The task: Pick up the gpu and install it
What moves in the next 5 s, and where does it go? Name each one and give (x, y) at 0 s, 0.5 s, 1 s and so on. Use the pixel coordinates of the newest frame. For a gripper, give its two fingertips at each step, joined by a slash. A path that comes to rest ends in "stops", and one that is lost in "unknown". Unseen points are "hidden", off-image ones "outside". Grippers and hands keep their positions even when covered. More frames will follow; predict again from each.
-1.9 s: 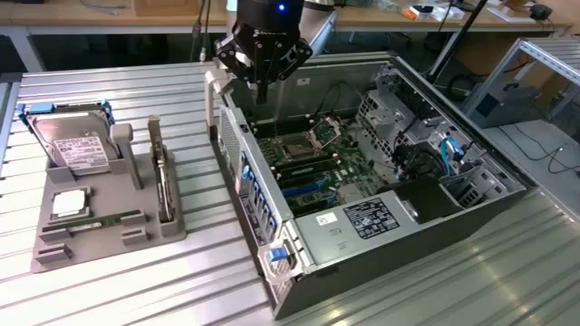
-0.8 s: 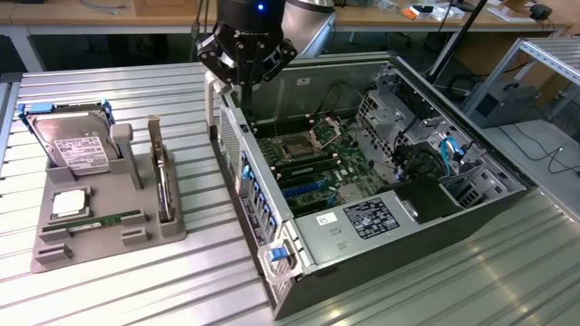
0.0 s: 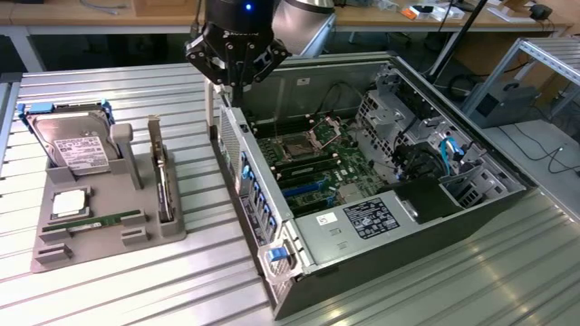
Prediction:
gripper: (235, 102)/(235, 102) (224, 103)/(224, 103) (215, 105)/(214, 105) (206, 106)/(205, 106) (196, 107)/(196, 107) (186, 108)/(185, 108) (176, 109)/(176, 109) (167, 110)/(167, 110) (166, 110)/(166, 110) (167, 110)/(166, 110) (180, 109)/(152, 111)

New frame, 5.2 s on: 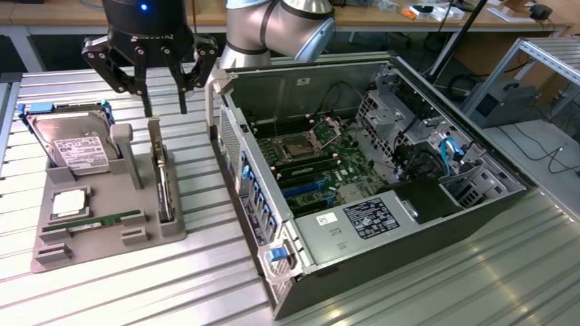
gripper: (181, 108)/(150, 111) (181, 112)/(150, 114) (181, 114)/(150, 117) (180, 116)/(150, 118) (179, 117)/(149, 120) (177, 120)/(147, 122) (176, 125)/(146, 128) (175, 130)/(146, 133) (175, 133)/(146, 136) (175, 136)/(146, 139) (174, 138)/(146, 142)

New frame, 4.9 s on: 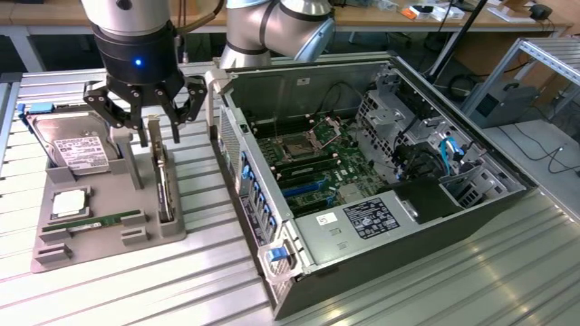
gripper: (175, 138)/(146, 141) (174, 140)/(146, 143) (174, 142)/(145, 145) (173, 144)/(145, 147) (172, 147)/(144, 150) (172, 148)/(144, 152) (171, 151)/(143, 154) (171, 154)/(143, 157) (171, 156)/(143, 160) stops

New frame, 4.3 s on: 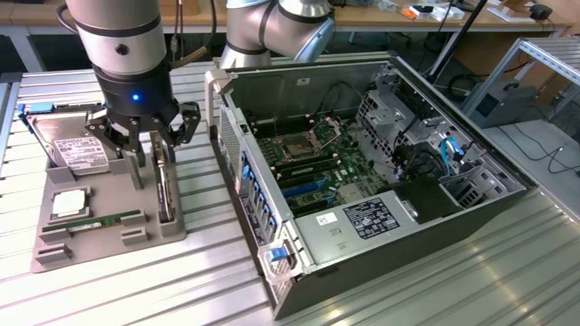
gripper: (171, 158)/(143, 161) (171, 160)/(144, 163) (171, 162)/(144, 165) (171, 164)/(144, 167) (171, 167)/(145, 170) (172, 168)/(146, 172) (172, 172)/(147, 176) (173, 176)/(148, 180) (173, 178)/(149, 182) (170, 179)/(153, 182) (167, 180)/(156, 182)

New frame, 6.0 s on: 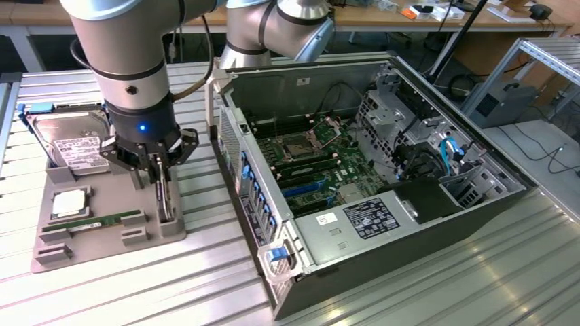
slim graphics card: (160, 174) (160, 172) (159, 170) (159, 168) (158, 165) (157, 161) (156, 158) (155, 155) (154, 151) (153, 147) (152, 145)
gripper: (166, 178)/(155, 179) (166, 176)/(155, 178) (165, 173)/(154, 175) (164, 169)/(153, 171) (164, 165)/(152, 167) (163, 161)/(151, 163) (162, 156)/(150, 158) (161, 152)/(149, 154) (160, 148)/(148, 150) (160, 144)/(147, 145) (159, 142)/(147, 143)

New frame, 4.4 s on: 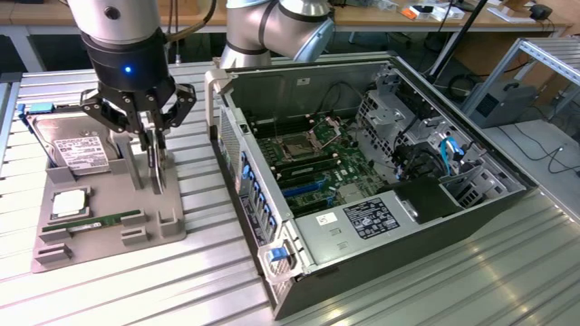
slim graphics card: (153, 148) (153, 145) (152, 142) (151, 140) (151, 137) (150, 134) (149, 131) (149, 128) (147, 123) (146, 117) (143, 109)
gripper: (160, 145)/(147, 146) (159, 142)/(147, 143) (159, 139)/(146, 140) (158, 136)/(145, 137) (157, 133)/(144, 134) (157, 129)/(143, 130) (156, 125)/(142, 126) (155, 122)/(142, 123) (154, 118)/(141, 119) (153, 113)/(139, 114) (152, 105)/(137, 106)

